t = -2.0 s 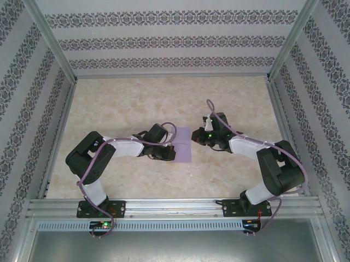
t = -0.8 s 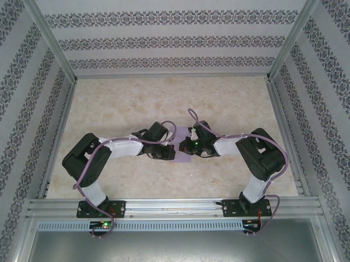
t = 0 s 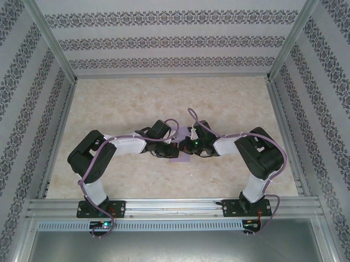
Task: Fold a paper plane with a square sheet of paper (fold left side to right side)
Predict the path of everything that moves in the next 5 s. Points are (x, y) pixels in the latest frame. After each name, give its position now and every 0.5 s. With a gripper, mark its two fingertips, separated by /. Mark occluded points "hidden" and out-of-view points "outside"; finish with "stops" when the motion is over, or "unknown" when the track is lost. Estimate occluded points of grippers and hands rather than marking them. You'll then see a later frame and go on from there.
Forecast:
robot's left gripper: (178, 156)/(178, 156) (176, 159)/(176, 159) (175, 160)/(175, 160) (170, 160)/(170, 160) (174, 153)/(174, 153) (176, 156)/(176, 156) (176, 154)/(176, 154) (175, 156)/(175, 156) (171, 159)/(171, 159) (170, 160)/(170, 160) (164, 156)/(166, 156)

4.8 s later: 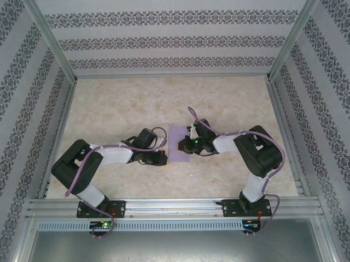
purple folded paper: (179, 144) (180, 144) (180, 143) (179, 142) (179, 142) (178, 141) (177, 141) (176, 141) (174, 141) (175, 138) (175, 135)
robot's left gripper: (167, 162)/(167, 162) (165, 149)/(168, 148) (173, 148)/(176, 147) (173, 148)/(173, 148) (173, 145)/(173, 145) (173, 144)/(173, 144) (172, 144)/(172, 144) (171, 143)/(171, 143) (170, 144)/(170, 144) (170, 144)/(170, 144) (167, 143)/(170, 142)
robot's right gripper: (178, 149)/(178, 149) (183, 136)/(190, 139) (194, 144)/(202, 146) (189, 144)/(195, 146) (183, 143)/(189, 146) (178, 140)/(183, 143) (178, 140)/(183, 143) (178, 139)/(183, 142) (178, 137)/(182, 140) (179, 139)/(181, 141) (179, 139)/(179, 139)

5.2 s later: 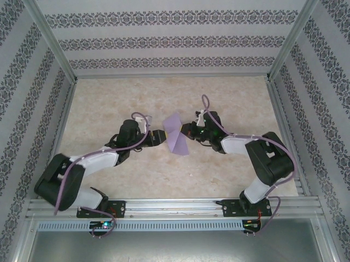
purple folded paper: (176, 134) (180, 117) (180, 104) (180, 105) (179, 106) (179, 110) (171, 115) hidden (158, 144) stops
robot's left gripper: (160, 136)/(167, 135) (150, 125)/(158, 122) (172, 122)/(172, 116) (174, 117)/(173, 113) (174, 116)/(174, 114) (175, 117)/(175, 117) (172, 119)/(172, 119) (156, 137)/(156, 137) (159, 150)/(164, 153) (164, 136)/(174, 139) (144, 135)/(153, 135)
robot's right gripper: (180, 130)/(180, 130) (191, 105)/(191, 105) (188, 100)/(188, 100) (185, 102)/(185, 102) (186, 105)/(186, 105) (189, 106)/(190, 108) (207, 114)/(216, 117) (226, 127)/(242, 133) (226, 129)/(241, 135) (213, 131)/(222, 135) (173, 138)/(173, 138)

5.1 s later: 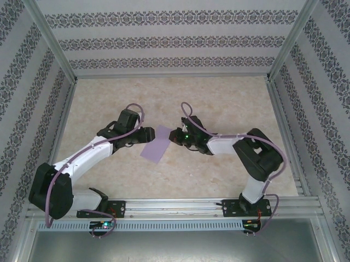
purple folded paper: (158, 144) (161, 146) (165, 147) (170, 147) stops
robot's left gripper: (144, 135)/(153, 134) (142, 135)/(151, 134) (146, 138)/(153, 138) (153, 141)/(158, 140) (152, 137)/(157, 137) (151, 138)/(156, 137) (151, 138)/(156, 137) (153, 144)/(158, 142) (154, 150)/(159, 149) (159, 157)/(164, 155) (160, 156)/(163, 155)
robot's right gripper: (170, 137)/(170, 137) (165, 136)/(165, 136) (171, 138)/(171, 138) (173, 126)/(173, 126) (173, 157)/(173, 157) (170, 161)/(170, 161) (172, 161)/(172, 161) (175, 154)/(175, 154) (178, 150)/(178, 150) stops

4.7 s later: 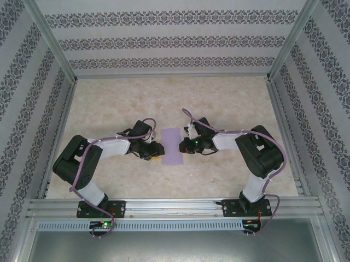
robot's left gripper: (159, 156)/(164, 154) (160, 156)/(163, 155) (161, 155)/(165, 153) (161, 155)/(165, 154) (165, 153)/(166, 152) stops
robot's right gripper: (179, 151)/(179, 151) (179, 151)/(179, 151) (179, 151)/(179, 151) (179, 151)/(179, 151) (179, 151)/(179, 151) (179, 151)/(179, 151) (179, 151)/(179, 151) (179, 149)/(181, 149) (174, 157)/(180, 151) (169, 165)/(176, 155) (169, 158)/(170, 157)

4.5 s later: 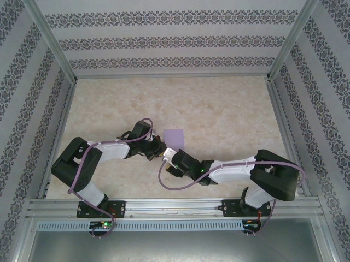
robot's left gripper: (168, 151)/(168, 151) (166, 152)/(167, 151) (160, 140)/(162, 139) (170, 140)/(170, 140) stops
robot's right gripper: (169, 165)/(176, 155) (169, 158)/(170, 157) (172, 160)/(172, 160) (168, 162)/(168, 162) (169, 160)/(169, 160) (173, 156)/(173, 156) (178, 154)/(178, 154) stops

